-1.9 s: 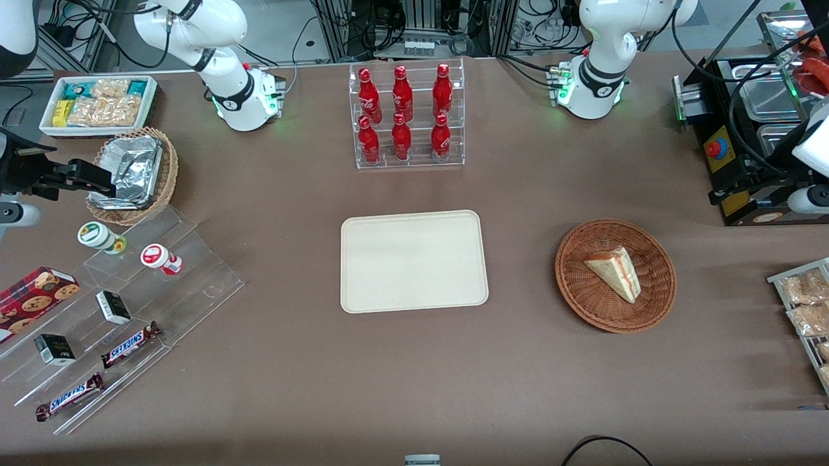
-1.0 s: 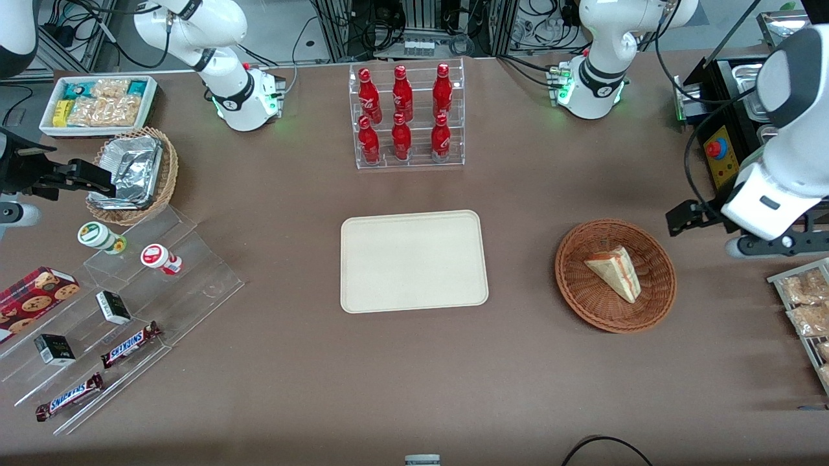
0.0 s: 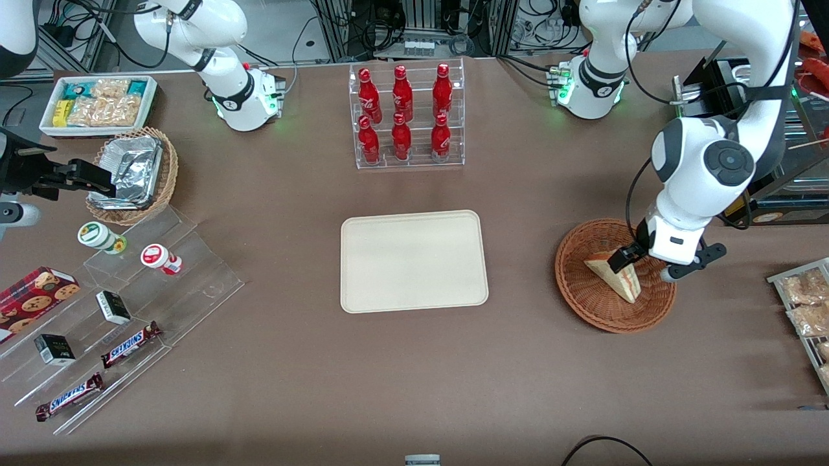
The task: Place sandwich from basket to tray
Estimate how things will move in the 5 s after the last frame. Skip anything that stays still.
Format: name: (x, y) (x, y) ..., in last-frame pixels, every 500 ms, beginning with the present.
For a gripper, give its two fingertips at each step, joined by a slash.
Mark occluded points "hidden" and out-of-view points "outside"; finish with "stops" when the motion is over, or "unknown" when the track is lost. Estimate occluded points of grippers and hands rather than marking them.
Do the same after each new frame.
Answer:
triangular sandwich: (617, 272) (617, 272) (617, 274) (618, 276) (621, 277) (591, 277) (512, 277) (449, 273) (413, 265) stops
gripper: (615, 270)/(646, 253) (607, 270)/(637, 253) (601, 272)/(631, 256) (602, 272)/(626, 258) (616, 271)/(625, 266) (608, 268)/(614, 266) (508, 263)/(515, 262) (436, 255)/(442, 255) (409, 249)/(415, 250) (411, 247)/(416, 248) (406, 246)/(422, 248)

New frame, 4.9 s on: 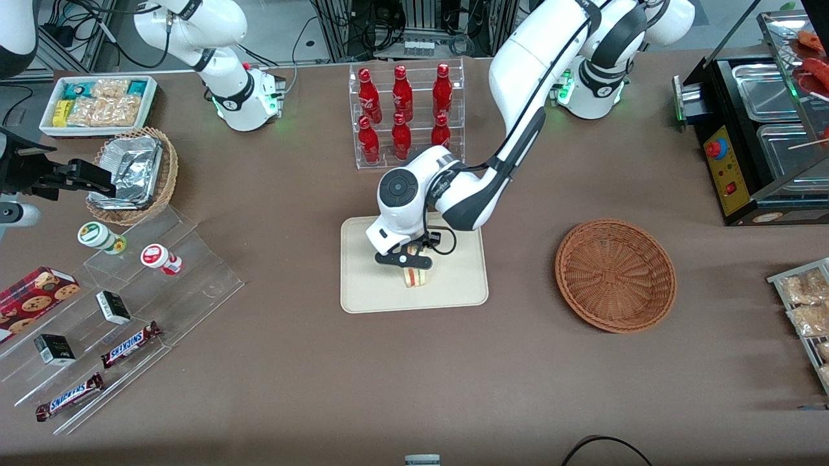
gripper: (407, 246)/(421, 248) (392, 251)/(428, 250) (413, 259)/(453, 252) (490, 265)/(533, 251) (570, 258)/(616, 245) (630, 254)/(679, 243) (671, 240)/(722, 230) (709, 232)/(760, 221) (702, 224)/(753, 220) (701, 205)/(754, 205) (694, 188)/(748, 190)

